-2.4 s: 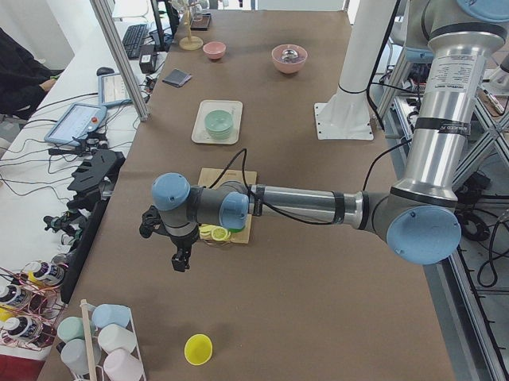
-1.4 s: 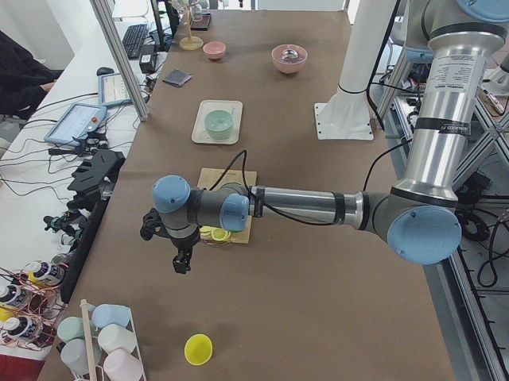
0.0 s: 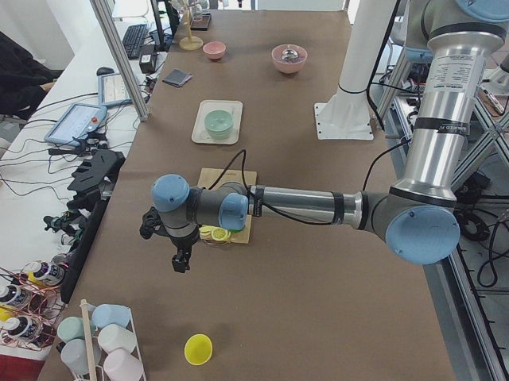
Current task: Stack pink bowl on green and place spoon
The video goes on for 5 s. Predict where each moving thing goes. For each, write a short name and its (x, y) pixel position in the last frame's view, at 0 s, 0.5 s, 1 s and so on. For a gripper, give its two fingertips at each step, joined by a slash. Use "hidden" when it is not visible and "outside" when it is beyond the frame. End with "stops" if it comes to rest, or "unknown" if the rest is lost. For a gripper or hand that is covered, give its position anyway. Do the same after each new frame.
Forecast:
robot's left gripper: (187, 268)/(197, 241) (187, 268)/(197, 241) (187, 267)/(197, 241) (188, 267)/(198, 240) (188, 266)/(198, 240) (184, 258)/(195, 233) (179, 256)/(192, 231) (178, 252)/(192, 229) (180, 255)/(194, 232) (177, 259)/(191, 236) (176, 259)/(190, 236)
robot's right gripper: (243, 9)/(245, 2) (242, 9)/(245, 2) (242, 9)/(245, 2) (242, 9)/(244, 2) (242, 9)/(244, 2) (242, 9)/(244, 2) (240, 9)/(243, 2) (233, 14)/(235, 7) (220, 31)/(223, 25) (217, 44)/(221, 38) (219, 46)/(223, 40)

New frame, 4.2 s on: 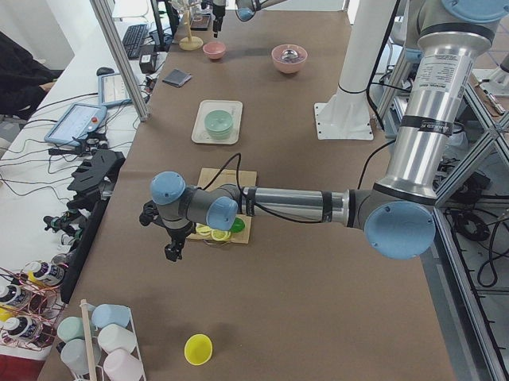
small pink bowl: (214, 50) (214, 50) (214, 50) (213, 52) (205, 54) (203, 59) (207, 68) (208, 74) (208, 79) stops
robot's left gripper: (179, 257)/(193, 234) (176, 259)/(190, 236) (176, 259)/(190, 236) (176, 261)/(190, 237) (176, 261)/(190, 238) (177, 240)/(187, 218) (195, 212)/(201, 193) (209, 210)/(214, 195) (214, 212)/(217, 202) (217, 207)/(218, 204) (217, 205)/(218, 202)
robot's right gripper: (217, 39)/(221, 33) (218, 46)/(222, 39) (219, 47)/(223, 41) (219, 45)/(219, 45) (208, 45)/(208, 45) (212, 55)/(212, 55) (216, 64)/(216, 63) (216, 71)/(216, 71) (216, 74)/(216, 74) stops

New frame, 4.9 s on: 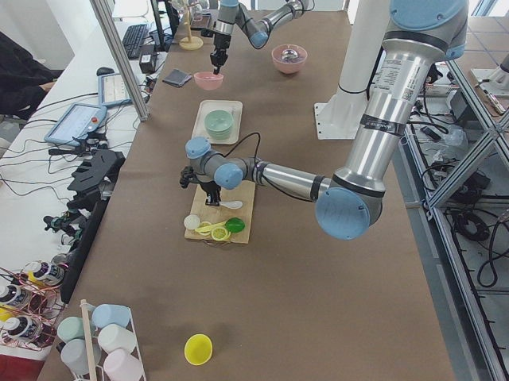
small pink bowl: (208, 80) (209, 85) (210, 91) (214, 100) (218, 110) (219, 114) (219, 117) stops
white spoon: (227, 204) (229, 193) (230, 185) (229, 185) (228, 184) (227, 184) (227, 184) (224, 164) (220, 125) (216, 119) (214, 120)
robot's left gripper: (217, 206)/(218, 202) (219, 194)/(220, 190) (219, 186)/(220, 183) (218, 186)/(219, 183) (218, 186)/(219, 183) (218, 187)/(219, 183) (218, 187)/(219, 183) (213, 172)/(214, 169) (210, 124)/(211, 121) (203, 111)/(204, 108) (207, 109)/(208, 106)
robot's right gripper: (216, 76)/(217, 76) (216, 76)/(216, 76) (220, 88)/(220, 88) (225, 102)/(225, 102) (225, 106)/(226, 106) (224, 107)/(224, 107) (221, 107)/(224, 106) (211, 96)/(220, 94) (207, 80)/(214, 77) (209, 63)/(214, 60) (210, 59)/(215, 55)

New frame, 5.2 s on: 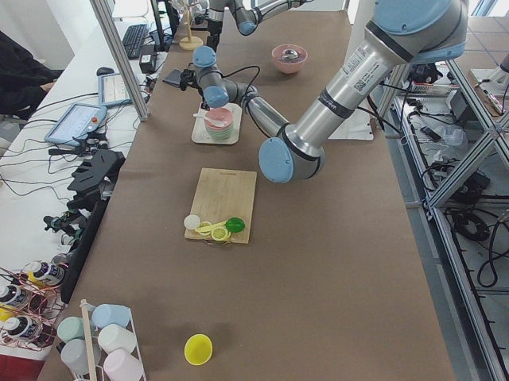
robot's left gripper: (207, 111)/(209, 104) (203, 124)/(208, 107) (178, 163)/(186, 146) (164, 220)/(175, 200) (154, 270)/(171, 246) (166, 283)/(181, 258) (180, 266)/(191, 240) (192, 270)/(201, 243) (195, 274)/(204, 246) (200, 277)/(207, 250) (200, 277)/(207, 249)
robot's right gripper: (210, 58)/(215, 54) (209, 50)/(213, 44) (221, 38)/(222, 30) (232, 25)/(231, 17) (239, 14)/(237, 8) (243, 12)/(241, 6) (244, 16)/(243, 10) stops

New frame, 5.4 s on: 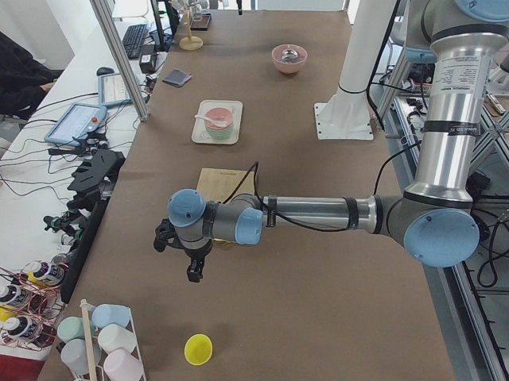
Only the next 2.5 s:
robot's left gripper: (199, 276)/(207, 249) (200, 275)/(208, 248) (207, 273)/(214, 246) stops

